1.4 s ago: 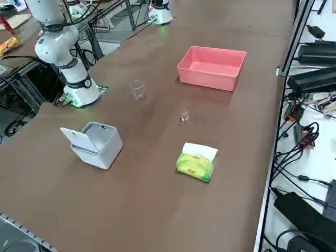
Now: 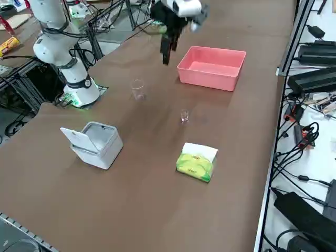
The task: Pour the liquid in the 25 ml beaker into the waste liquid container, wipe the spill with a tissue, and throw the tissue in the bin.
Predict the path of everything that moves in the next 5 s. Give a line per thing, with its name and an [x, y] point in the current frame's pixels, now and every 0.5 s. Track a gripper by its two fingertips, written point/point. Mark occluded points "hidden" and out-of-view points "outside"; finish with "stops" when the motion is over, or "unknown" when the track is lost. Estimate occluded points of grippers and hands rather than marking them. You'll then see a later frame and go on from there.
gripper: [166, 65]/[173, 51] [173, 94]/[175, 79] [181, 98]/[176, 83] [183, 102]/[173, 88] [183, 104]/[170, 92] [182, 106]/[166, 96] [182, 109]/[166, 101] [186, 113]/[170, 106] [189, 119]/[173, 113] stops

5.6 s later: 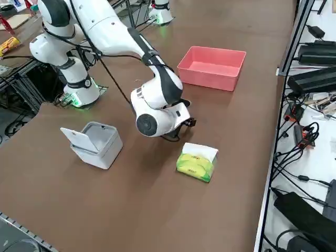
gripper: [192, 120]/[176, 114] [194, 117]/[178, 112] [194, 118]/[177, 113] [194, 119]/[178, 114] [195, 119]/[179, 114] [196, 117]/[181, 112] [194, 116]/[183, 112] [194, 115]/[185, 112] [199, 110]/[191, 108] [207, 101]/[198, 99] [210, 93]/[201, 91]

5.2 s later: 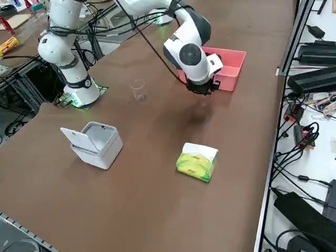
small glass beaker: [207, 91] [211, 82] [212, 76] [214, 70] [215, 66] [216, 63] [218, 60] [219, 58] [220, 56] stops
gripper: [212, 89]/[203, 88] [215, 83]/[206, 81] [217, 78]/[208, 75] [219, 75]/[211, 73] [221, 70]/[212, 68] [221, 68]/[212, 66] [223, 65]/[214, 63] [224, 63]/[215, 61] [225, 61]/[217, 60] [225, 60]/[216, 59] [224, 58]/[216, 58]

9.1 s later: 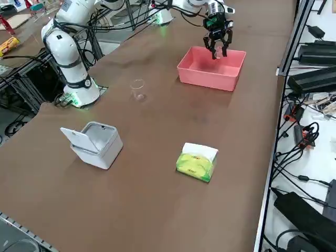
small glass beaker: [219, 53] [219, 53] [220, 52] [219, 53] [216, 56] [216, 61] [216, 64] [216, 67] [216, 68] hidden hidden
gripper: [224, 57]/[216, 59] [224, 58]/[216, 60] [224, 58]/[216, 57] [223, 56]/[216, 54] [220, 63]/[213, 58] [220, 68]/[212, 63] [222, 63]/[215, 58] [224, 67]/[215, 62] [222, 69]/[213, 65] [216, 83]/[207, 80] [209, 100]/[200, 97]

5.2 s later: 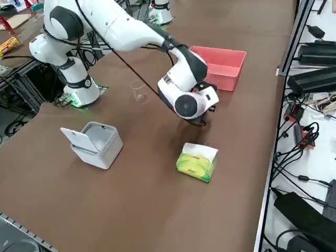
gripper: [207, 105]/[198, 103] [205, 109]/[196, 107] [206, 110]/[195, 107] [208, 111]/[192, 106] [209, 113]/[192, 108] [208, 116]/[189, 112] [205, 115]/[185, 110] [205, 121]/[187, 110] [209, 126]/[193, 111] [210, 134]/[202, 116] [204, 144]/[204, 126]

